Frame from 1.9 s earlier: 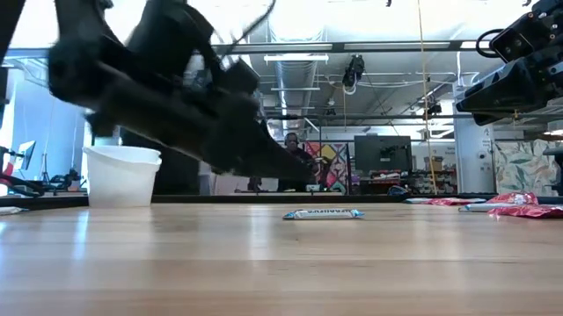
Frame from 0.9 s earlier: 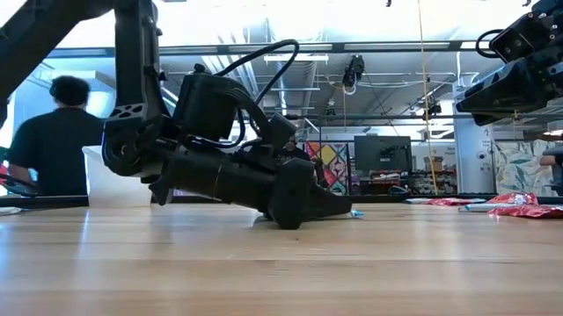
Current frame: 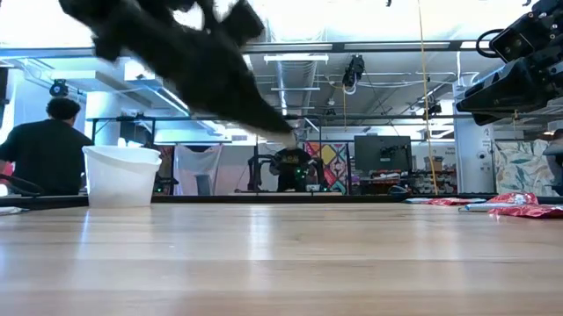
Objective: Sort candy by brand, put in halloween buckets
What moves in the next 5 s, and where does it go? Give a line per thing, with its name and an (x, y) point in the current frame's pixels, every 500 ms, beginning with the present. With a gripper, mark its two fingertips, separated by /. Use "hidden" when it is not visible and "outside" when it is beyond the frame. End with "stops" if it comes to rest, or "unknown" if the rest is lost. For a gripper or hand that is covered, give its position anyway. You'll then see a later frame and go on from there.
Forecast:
robot's left gripper: (288, 126)/(289, 126) outside outside outside outside outside outside (10, 166)/outside (15, 180)/(2, 185) outside outside

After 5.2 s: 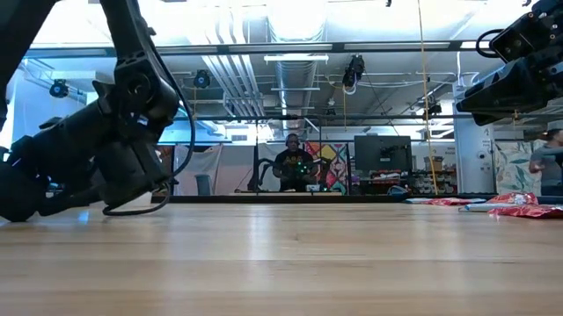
silver and blue candy bar: hidden (5, 211) (5, 211) hidden (91, 219) (178, 221) (200, 222) (200, 222) (200, 222) (200, 222) (178, 198)
robot's left gripper: outside outside outside outside (50, 213)/(50, 213) (178, 122)/(178, 121) (226, 178)/(238, 186) (217, 192)/(218, 191) (219, 233)/(225, 243) (219, 248)/(222, 257) (211, 234)/(211, 238)

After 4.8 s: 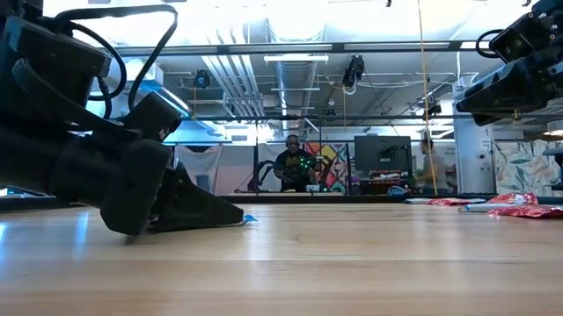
silver and blue candy bar: (201, 221) (143, 163) hidden hidden hidden hidden hidden hidden hidden hidden hidden
robot's left gripper: (218, 250)/(220, 254) (183, 167)/(174, 164) outside outside outside outside (186, 156)/(170, 149) (196, 115)/(186, 107) (228, 63)/(228, 55) (191, 40)/(180, 18) (176, 35)/(167, 16)

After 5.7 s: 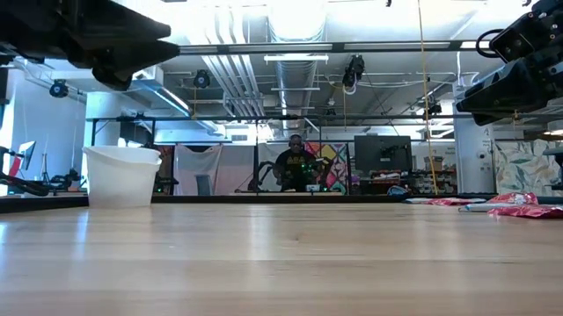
silver and blue candy bar: (493, 208) (493, 208) (493, 208) (493, 208) (484, 208) (415, 209) (266, 215) (260, 216) (258, 217) (246, 216) (220, 214)
robot's left gripper: (177, 50)/(168, 34) (172, 71)/(159, 60) (174, 85)/(168, 81) (176, 70)/(170, 64) (161, 43)/(145, 32) (166, 41)/(153, 30) (198, 98)/(197, 86) (217, 174)/(224, 170) (236, 211)/(259, 215) (222, 214)/(240, 217) (194, 180)/(204, 175)
robot's right gripper: (465, 116)/(465, 116) (451, 113)/(451, 113) (422, 40)/(422, 40) (434, 139)/(436, 140) (485, 190)/(494, 185) (388, 203)/(392, 203) (337, 129)/(341, 132) (307, 175)/(307, 172) (295, 212)/(295, 205) (292, 219)/(291, 214) (292, 195)/(291, 193)

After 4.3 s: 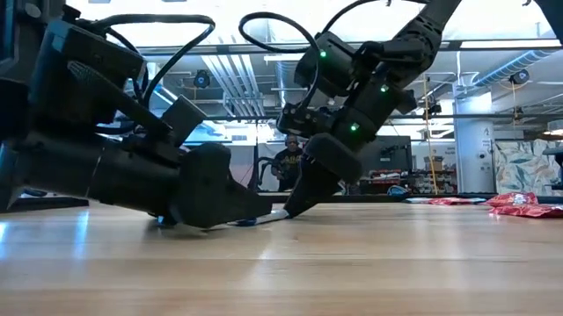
silver and blue candy bar: (257, 217) (230, 215) (220, 214) (220, 214) (217, 214) (213, 191) (210, 154) (206, 117) hidden hidden hidden
robot's left gripper: (241, 213)/(263, 217) (195, 193)/(206, 192) (206, 191)/(218, 192) (207, 208)/(209, 215) (213, 231)/(213, 237) (178, 226)/(175, 226) (170, 181)/(167, 175) (206, 143)/(204, 139) outside outside outside
robot's right gripper: (288, 222)/(287, 216) (293, 205)/(292, 202) (296, 199)/(295, 196) (297, 199)/(297, 197) (289, 193)/(288, 191) (250, 145)/(255, 145) (254, 146)/(258, 145) (288, 144)/(289, 143) (316, 140)/(312, 142) (332, 136)/(323, 142) (334, 133)/(323, 139)

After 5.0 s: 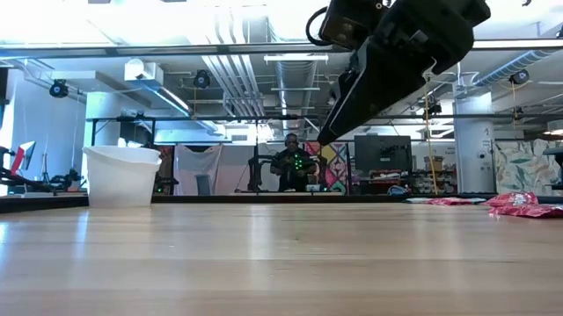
red candy packet: (529, 212) (529, 212) (529, 212) (529, 212) (375, 221) (283, 224) (263, 222) (249, 192) (229, 163) hidden hidden
robot's left gripper: outside outside (90, 16)/outside (222, 141)/(210, 147) (234, 159)/(229, 159) (253, 187)/(254, 195) (266, 224)/(273, 235) (234, 223)/(241, 227) (218, 116)/(220, 117) (135, 115)/(138, 117) (117, 128)/(127, 136)
robot's right gripper: (334, 133)/(323, 139) (325, 86)/(315, 96) (451, 155)/(444, 150) (543, 192)/(532, 179) (389, 177)/(393, 187) (352, 111)/(352, 128) (369, 120)/(365, 135) (344, 114)/(343, 128) (333, 149)/(334, 153) (332, 197)/(333, 192) (364, 204)/(361, 197)

